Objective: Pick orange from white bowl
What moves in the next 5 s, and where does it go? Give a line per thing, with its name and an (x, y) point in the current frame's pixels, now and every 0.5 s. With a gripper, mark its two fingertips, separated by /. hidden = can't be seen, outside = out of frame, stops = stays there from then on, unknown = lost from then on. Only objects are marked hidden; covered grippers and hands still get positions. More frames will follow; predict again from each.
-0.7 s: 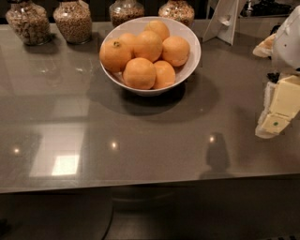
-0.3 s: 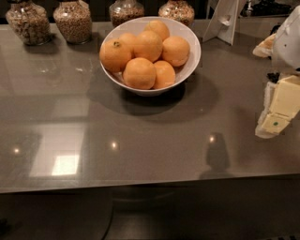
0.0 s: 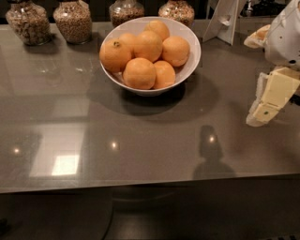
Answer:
robot gripper: (251, 123)/(245, 43) (220, 93)/(213, 17) (198, 73)/(192, 4) (185, 64)/(180, 0) (182, 63)/(177, 2) (179, 63)/(176, 7) (178, 66)/(175, 17) (176, 68)/(173, 26) (175, 69)/(170, 31) (174, 69)/(166, 32) (174, 68)/(166, 31)

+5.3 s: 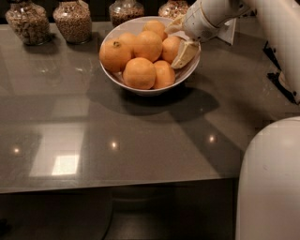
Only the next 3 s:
robot gripper: (173, 67)/(165, 31) (177, 68)/(169, 24) (182, 71)/(172, 26) (181, 70)/(172, 30) (178, 69)/(170, 34) (175, 67)/(170, 35) (174, 66)/(171, 36)

